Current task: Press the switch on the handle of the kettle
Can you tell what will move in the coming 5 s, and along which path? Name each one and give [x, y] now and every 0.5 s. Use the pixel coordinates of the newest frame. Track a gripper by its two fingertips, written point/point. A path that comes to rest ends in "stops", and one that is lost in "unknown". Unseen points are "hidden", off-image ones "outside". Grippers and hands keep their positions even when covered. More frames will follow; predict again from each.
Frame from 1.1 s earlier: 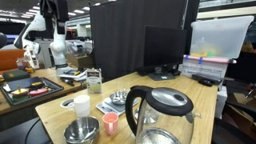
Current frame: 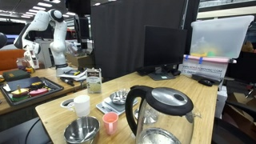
black robot gripper: [84, 48]/[80, 43] [89, 51]/[86, 47] [94, 54]/[92, 52] [100, 60]/[99, 57] [107, 66]/[106, 65] [118, 72]/[117, 71] [124, 77]/[123, 75] [126, 80]/[125, 78] [125, 86]/[124, 84] [126, 86]/[125, 85] [130, 85]/[129, 84]

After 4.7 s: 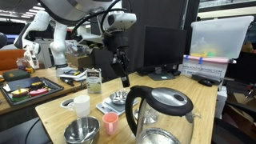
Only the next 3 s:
black and silver kettle lid: [169, 101] [169, 101] [169, 101] [164, 83] [159, 70] stops
black robot gripper: [127, 87]/[126, 85] [132, 85]/[131, 83] [132, 86]/[130, 85] [129, 91]/[128, 89] [126, 93]/[125, 92] [119, 84]/[118, 83] [109, 68]/[108, 66]

